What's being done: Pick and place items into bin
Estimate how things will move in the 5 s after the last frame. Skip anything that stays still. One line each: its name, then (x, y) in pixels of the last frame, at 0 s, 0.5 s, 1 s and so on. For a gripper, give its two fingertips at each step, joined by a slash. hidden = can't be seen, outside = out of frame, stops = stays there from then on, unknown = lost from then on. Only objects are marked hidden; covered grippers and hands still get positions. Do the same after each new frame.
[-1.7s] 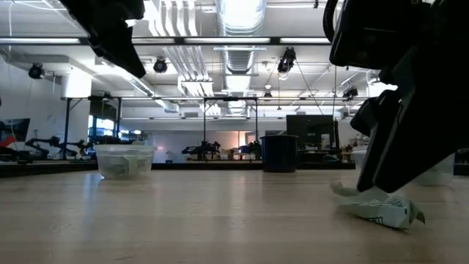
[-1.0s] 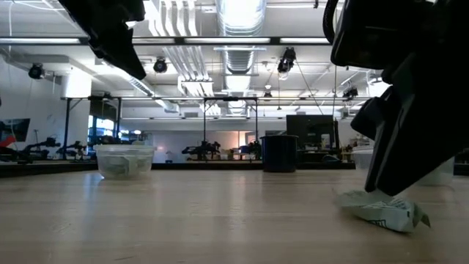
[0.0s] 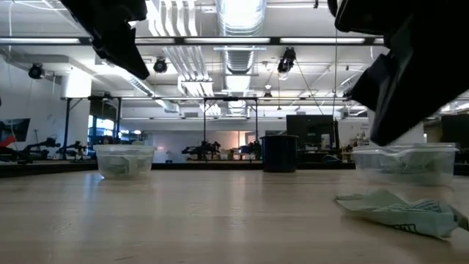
small pale paper scrap: (355, 201) (355, 201) (355, 201) (361, 195) (373, 187) (382, 186) (386, 188) (388, 188) (388, 188) (386, 185) (382, 180)
robot's left gripper: (144, 76)/(146, 75) (146, 78)/(148, 76) (145, 81)/(147, 80) (145, 81)/(147, 80) (149, 78)/(152, 76) (149, 78)/(152, 76) (150, 78)/(153, 76) (155, 74)/(158, 71) stops
robot's right gripper: (377, 140)/(376, 140) (350, 161)/(339, 167) (362, 190)/(345, 190) (373, 208)/(354, 204) (373, 210)/(368, 207) (381, 183)/(380, 182) (386, 133)/(361, 135) (420, 173)/(369, 167) (413, 182)/(365, 173) (416, 209)/(373, 198) (393, 195)/(388, 194)

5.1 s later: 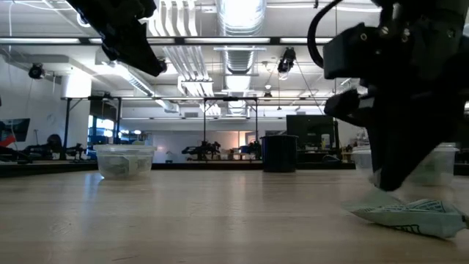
small pale paper scrap: (381, 179) (377, 133) (398, 126) (395, 142) hidden hidden hidden hidden hidden hidden hidden
robot's left gripper: (156, 73)/(159, 70) (157, 72)/(160, 69) (161, 68)/(164, 65) (163, 66)/(167, 62) (164, 65)/(166, 61) (164, 66)/(166, 61) stops
robot's right gripper: (388, 190)/(387, 190) (371, 138)/(371, 138) (406, 130)/(406, 130) (401, 130)/(397, 129) (376, 48)/(361, 70) (396, 103)/(369, 130) (418, 175)/(389, 193) (402, 183)/(379, 198) (387, 180)/(368, 195) (384, 181)/(366, 195) (382, 214)/(366, 222)

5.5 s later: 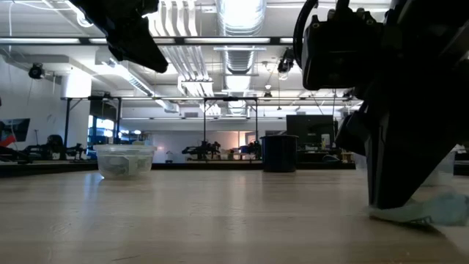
crumpled printed paper wrapper: (421, 210) (435, 192) (419, 187) (396, 185) (373, 182) (368, 182) (368, 182) (368, 182) (368, 182) (366, 179) (365, 177)
robot's left gripper: (163, 69)/(165, 65) (163, 69)/(165, 64) (163, 70)/(165, 66) (167, 70)/(169, 66) (169, 68)/(172, 63) stops
robot's right gripper: (412, 228)/(406, 229) (403, 188)/(403, 188) (374, 108)/(374, 108) (381, 77)/(381, 77) (370, 109)/(360, 108) (371, 136)/(348, 136) (372, 139)/(346, 137) (379, 156)/(352, 154) (379, 165)/(353, 162) (379, 190)/(353, 185) (379, 190)/(369, 188)

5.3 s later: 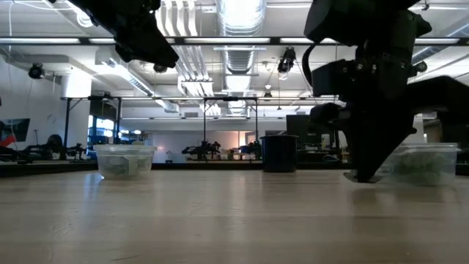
crumpled printed paper wrapper: (364, 175) (350, 141) (351, 114) (398, 120) (402, 150) (403, 155) stops
robot's left gripper: (172, 64)/(175, 59) (172, 64)/(175, 59) (172, 64)/(175, 59) (173, 63)/(176, 58) (175, 60)/(178, 54) (194, 23)/(197, 12) outside (142, 11)/(138, 0) (121, 12)/(113, 0) (112, 3)/outside (112, 3)/outside
robot's right gripper: (363, 182)/(362, 182) (327, 149)/(327, 149) (338, 114)/(338, 114) (395, 121)/(395, 121) (397, 130)/(390, 130) (353, 66)/(349, 74) outside outside/(382, 7) outside outside/(402, 3) (390, 15)/(379, 25)

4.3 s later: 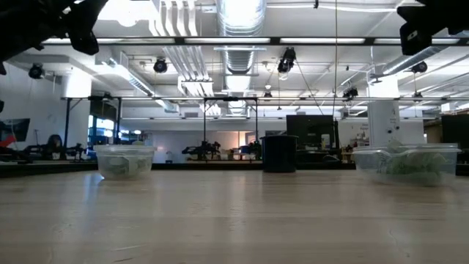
robot's left gripper: (113, 5)/outside (113, 5)/outside outside outside (104, 12)/(91, 2) (105, 25)/(91, 15) (105, 38)/(90, 29) (104, 64)/(88, 57) (106, 72)/(91, 66) (107, 76)/(92, 70) (107, 81)/(92, 76)
robot's right gripper: outside/(399, 11) (396, 13)/(384, 24) (381, 18)/(372, 27) (374, 25)/(367, 33) (373, 51)/(366, 60) (377, 58)/(370, 66) (375, 63)/(369, 70) stops

